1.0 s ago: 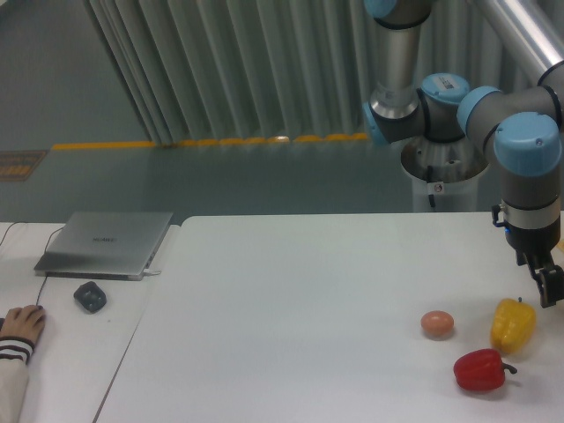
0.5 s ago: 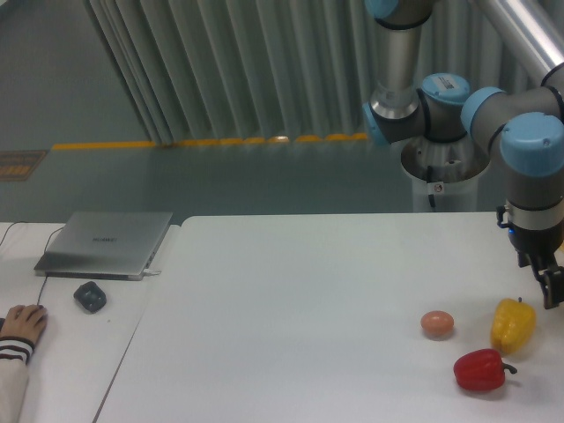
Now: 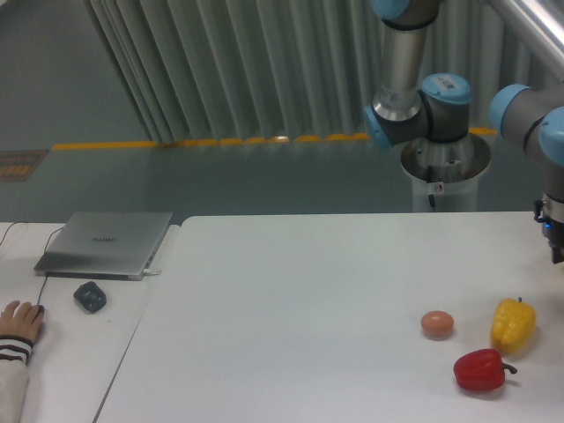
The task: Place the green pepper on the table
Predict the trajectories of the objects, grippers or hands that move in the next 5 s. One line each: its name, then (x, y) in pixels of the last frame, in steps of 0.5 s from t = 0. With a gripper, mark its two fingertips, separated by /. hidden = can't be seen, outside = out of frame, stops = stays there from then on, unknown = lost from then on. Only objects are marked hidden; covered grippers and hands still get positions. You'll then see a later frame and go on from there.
gripper: outside/(561, 262) outside outside outside outside outside outside outside outside outside outside

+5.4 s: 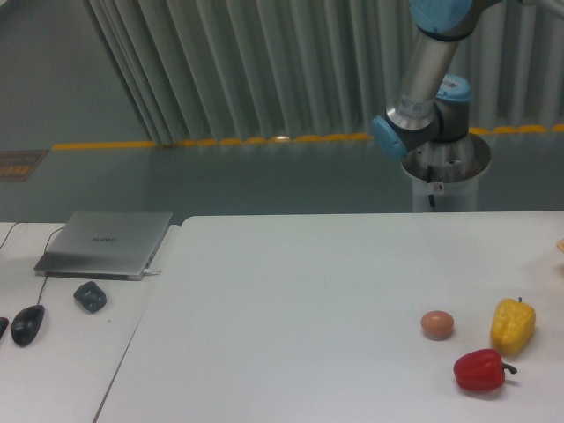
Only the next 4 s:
green bell pepper: hidden hidden (562, 310) (562, 332) (560, 341) (558, 350) (554, 355) stops
gripper: outside outside outside outside outside outside outside/(551, 326) outside/(544, 320) outside/(535, 287)

